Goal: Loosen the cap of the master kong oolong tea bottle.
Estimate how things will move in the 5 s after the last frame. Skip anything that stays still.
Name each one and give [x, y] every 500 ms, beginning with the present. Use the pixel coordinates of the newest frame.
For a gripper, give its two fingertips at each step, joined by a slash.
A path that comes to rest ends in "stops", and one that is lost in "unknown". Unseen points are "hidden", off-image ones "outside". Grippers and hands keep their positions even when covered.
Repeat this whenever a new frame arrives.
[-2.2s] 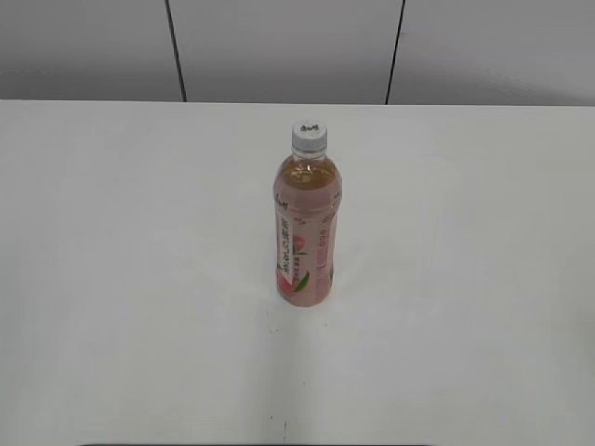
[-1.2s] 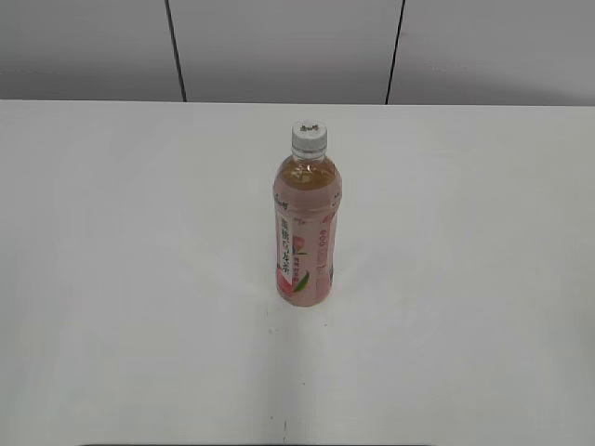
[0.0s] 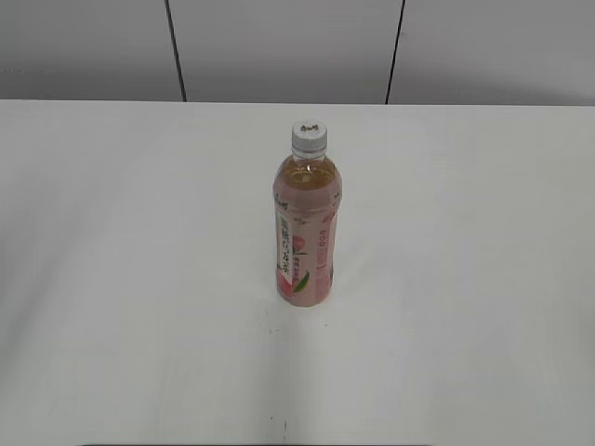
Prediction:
robot's left gripper: outside outside [104, 187]/[148, 210] [191, 198]/[233, 237] [223, 246]/[257, 283] [260, 207]/[292, 241] [283, 207]/[314, 239] [296, 208]/[326, 237] [304, 194]/[334, 223] [310, 200]/[334, 224] [310, 200]/[334, 224]

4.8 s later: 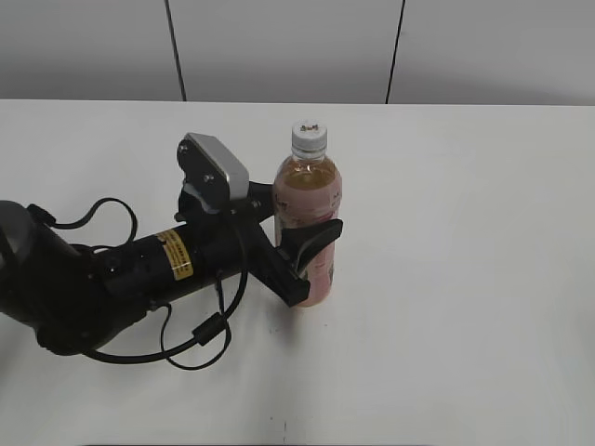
pink oolong tea bottle: [307, 221] [307, 221] [307, 221] [307, 221] [310, 224] [328, 241] [328, 242] [331, 244] stops
white bottle cap: [310, 136] [310, 136] [310, 136] [310, 136] [313, 138] [331, 149] [332, 150] [335, 153] [339, 158] stops
robot's left gripper: [310, 200]/[334, 224] [310, 200]/[334, 224] [310, 200]/[334, 225] [311, 200]/[334, 225] [311, 200]/[335, 225] [332, 218]/[354, 244] [333, 219]/[355, 245] [336, 223]/[358, 250] [338, 225]/[359, 254] stops
robot's right gripper: outside outside outside outside [541, 168]/[588, 164] [505, 137]/[552, 133] [427, 126]/[473, 121] [326, 136]/[372, 130] [320, 154]/[365, 148] [326, 162]/[355, 158] [337, 171]/[344, 150]

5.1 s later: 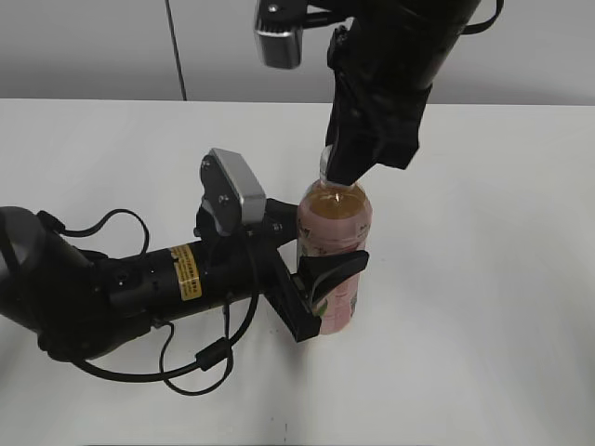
robot's right gripper: [341, 172]/[339, 148] [347, 173]/[333, 148] [317, 170]/[325, 127] [318, 123]/[373, 117] [307, 143]/[360, 139] [314, 155]/[366, 151] [311, 162]/[355, 159] [324, 168]/[346, 155] [341, 174]/[332, 149] stops

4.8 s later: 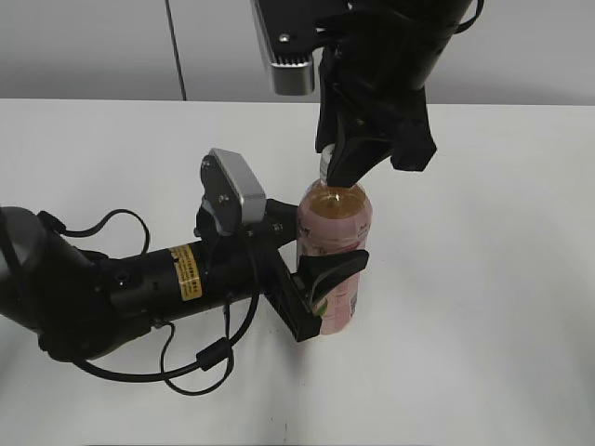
white bottle cap: [339, 160] [339, 160] [339, 160] [338, 160] [339, 160] [339, 159] [338, 157] hidden [477, 135] [500, 238] [478, 299]
robot's right gripper: [343, 174]/[332, 149] [340, 184]/[332, 141] [302, 131]/[360, 122] [303, 135]/[359, 135] [315, 159]/[360, 157] [325, 166]/[344, 152] [338, 172]/[328, 147] [329, 124]/[323, 96] [442, 130]/[450, 109] [495, 254]/[518, 249] [462, 301]/[485, 300]

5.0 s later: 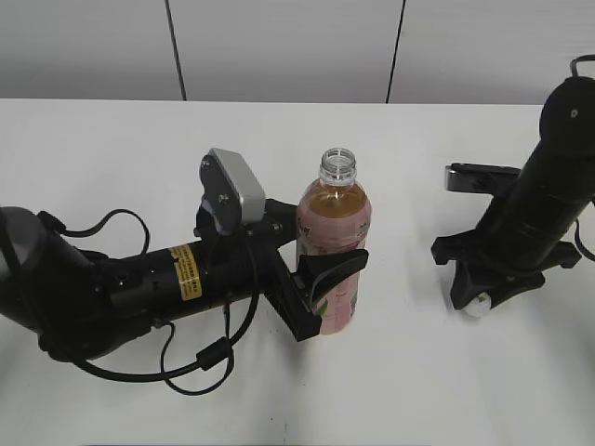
white bottle cap: [476, 303] [464, 305] [459, 307] stops
robot's left gripper: [339, 227]/[359, 255] [339, 227]/[359, 255] [337, 224]/[362, 259] [310, 234]/[338, 270] [297, 257]/[323, 297] [200, 166]/[237, 192] [23, 96]/[72, 98] outside outside outside outside
robot's right gripper: [461, 302]/[484, 302] [452, 296]/[483, 295] [450, 303]/[490, 302] [451, 306]/[492, 306] [455, 317]/[496, 316] [460, 290]/[503, 289] [461, 289]/[504, 288] [479, 290]/[523, 286] [548, 256]/outside outside outside

